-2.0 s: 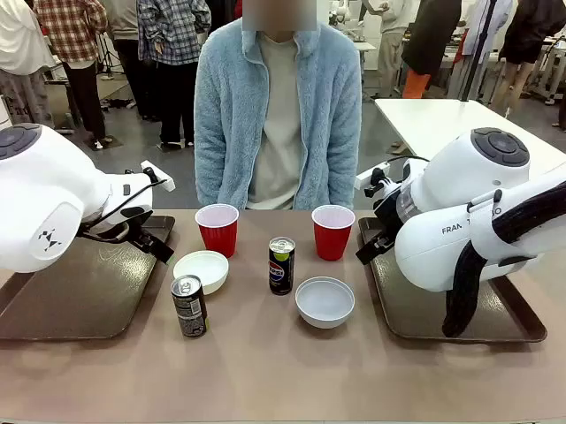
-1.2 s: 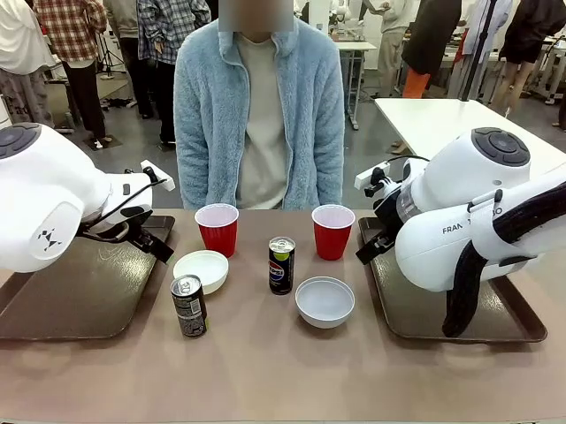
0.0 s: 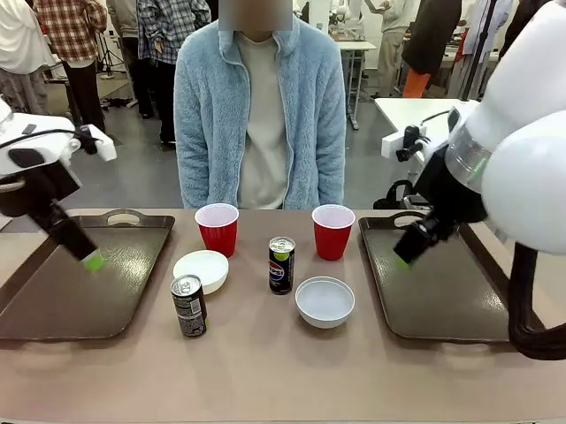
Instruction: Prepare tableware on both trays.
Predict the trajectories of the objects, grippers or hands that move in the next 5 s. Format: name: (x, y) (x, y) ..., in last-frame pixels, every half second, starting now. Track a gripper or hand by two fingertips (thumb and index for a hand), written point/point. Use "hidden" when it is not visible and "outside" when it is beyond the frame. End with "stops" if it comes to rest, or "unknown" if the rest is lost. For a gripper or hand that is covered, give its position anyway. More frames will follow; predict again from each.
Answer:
red plastic cup: (333, 232) (333, 232) (333, 232) (333, 232) (333, 232) (333, 232) (333, 232) (331, 231) (270, 113) (282, 116) (337, 153)
hand on the right: outside outside outside outside (356, 216)/(364, 221) (375, 181)/(383, 188) (326, 198)/(368, 214) (314, 213)/(350, 231) (254, 133)/(263, 140) (269, 129)/(283, 136) outside
robot's left gripper: (96, 269)/(71, 245) (83, 276)/(59, 252) (51, 233)/(58, 238) (6, 213)/(8, 235) outside outside outside outside (29, 180)/outside (138, 186)/(98, 183) (185, 222)/(148, 216)
robot's right gripper: (440, 242)/(403, 267) (447, 256)/(409, 280) (480, 216)/(460, 203) (544, 259)/(543, 231) outside outside stops

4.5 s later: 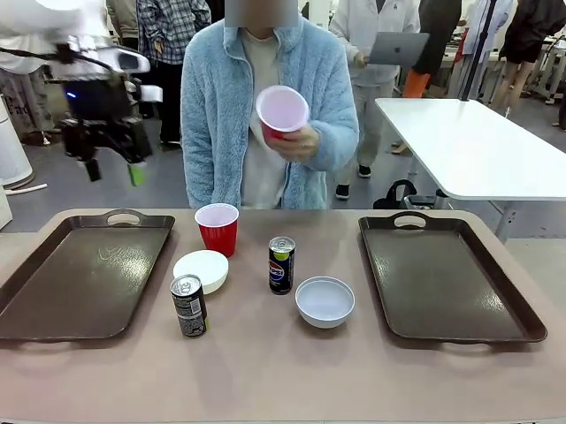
red plastic cup: (282, 116) (337, 153) (392, 189) (447, 226) stops
red plastic cup: (218, 231) (218, 231) (218, 231) (218, 231) (218, 231) (218, 231) (218, 231) (218, 231) (218, 231) (215, 228) (175, 224)
white bowl: (201, 272) (201, 272) (201, 272) (201, 272) (201, 272) (201, 272) (199, 270) (191, 259) (165, 252) (117, 255) (96, 265)
hand on the left: outside outside outside outside outside outside outside outside (223, 204)/(203, 219) (220, 208)/(193, 230) (181, 204)/(170, 226)
robot's left gripper: (138, 186)/(98, 183) (185, 222)/(148, 216) (185, 222)/(147, 217) (192, 237)/(154, 232) (197, 260)/(159, 256) (188, 273)/(177, 271) (183, 272)/(179, 271) (180, 264)/(178, 264) (149, 243)/(147, 242) (94, 255)/(93, 255) (66, 260)/(64, 260)

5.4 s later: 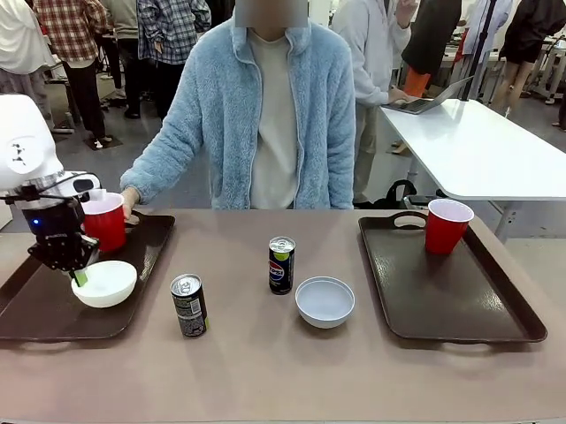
black Pepsi can: (281, 266) (281, 266) (281, 266) (281, 266) (281, 266) (281, 266) (281, 266) (281, 266) (281, 266) (281, 266) (272, 202)
hand on the left: (108, 201)/(122, 219) (113, 209)/(126, 226) (103, 172)/(105, 181) outside outside outside outside outside outside outside outside
hand on the right: outside outside outside outside outside outside outside outside (311, 202)/(316, 213) (281, 234)/(302, 257) (268, 185)/(284, 203)
robot's left gripper: (87, 283)/(74, 283) (81, 286)/(56, 285) (77, 286)/(34, 283) (77, 283)/(35, 280) (77, 283)/(35, 281) (74, 246)/(48, 251) (6, 205)/(16, 232) outside stops
robot's right gripper: outside outside outside outside outside outside outside (563, 271)/(539, 247) (466, 242)/(422, 228) (449, 244)/(405, 232) (419, 245)/(375, 238)

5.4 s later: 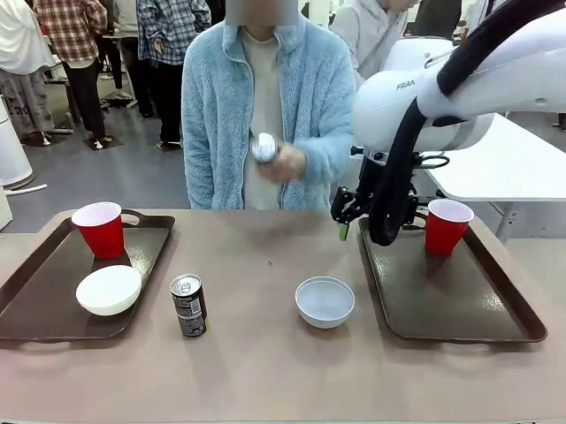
light grey bowl: (325, 302) (325, 302) (325, 302) (325, 302) (325, 302) (325, 302) (325, 302) (316, 303) (318, 299) (369, 272) (398, 280)
black Pepsi can: (265, 150) (275, 144) (305, 157) (417, 246) (420, 249) (423, 252) stops
black Pepsi can: (189, 306) (189, 306) (189, 306) (189, 306) (189, 306) (189, 306) (189, 306) (189, 306) (189, 306) (189, 306) (189, 291)
hand on the right: (258, 147)/(270, 160) (264, 138)/(273, 151) (291, 148)/(301, 160) (408, 228)/(428, 238) outside outside outside outside outside outside outside
robot's right gripper: (388, 241)/(345, 239) (412, 248)/(367, 246) (427, 268)/(382, 267) (424, 263)/(378, 262) (390, 265)/(346, 264) (374, 277)/(332, 275) (343, 301)/(337, 301) (343, 310)/(339, 310) (346, 299)/(344, 299) (397, 271)/(395, 271) (492, 277)/(490, 277)

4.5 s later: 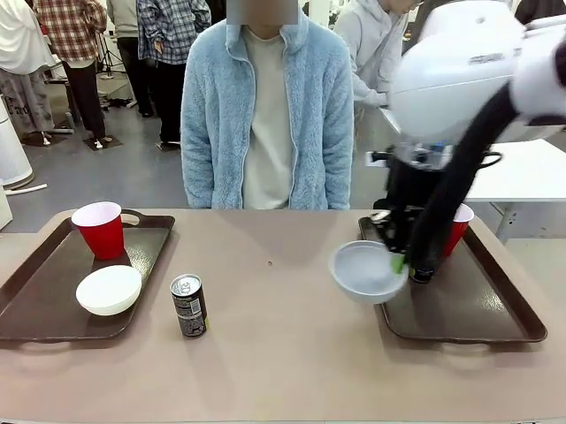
light grey bowl: (369, 272) (398, 280) (428, 289) (457, 297) (443, 301) (440, 304) stops
black Pepsi can: (189, 306) (189, 291) (189, 276) (189, 261) (143, 230) (128, 239) stops
hand on the left: outside outside outside (204, 246)/(174, 256) (159, 220)/(129, 221) (142, 231)/(105, 231) (156, 193)/(141, 197) outside outside outside outside
robot's right gripper: (397, 271)/(395, 271) (492, 277)/(490, 277) (505, 280)/(503, 280) (482, 295)/(480, 295) (466, 301)/(462, 301) (470, 293)/(453, 294) (502, 267)/(463, 269) (534, 253)/(489, 253) (532, 255)/(487, 255) (532, 255)/(487, 255) (564, 247)/(527, 216)

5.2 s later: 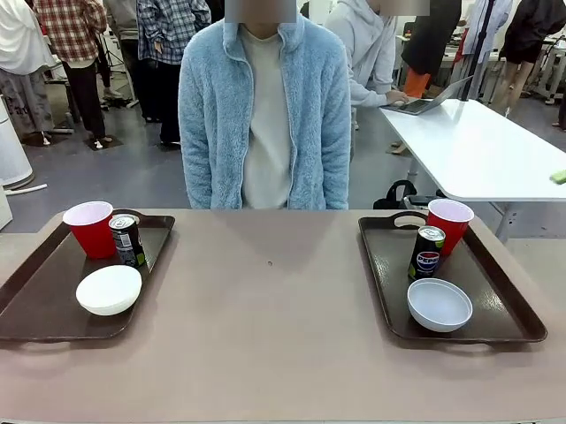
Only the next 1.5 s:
robot's right gripper: outside/(551, 187) outside outside outside

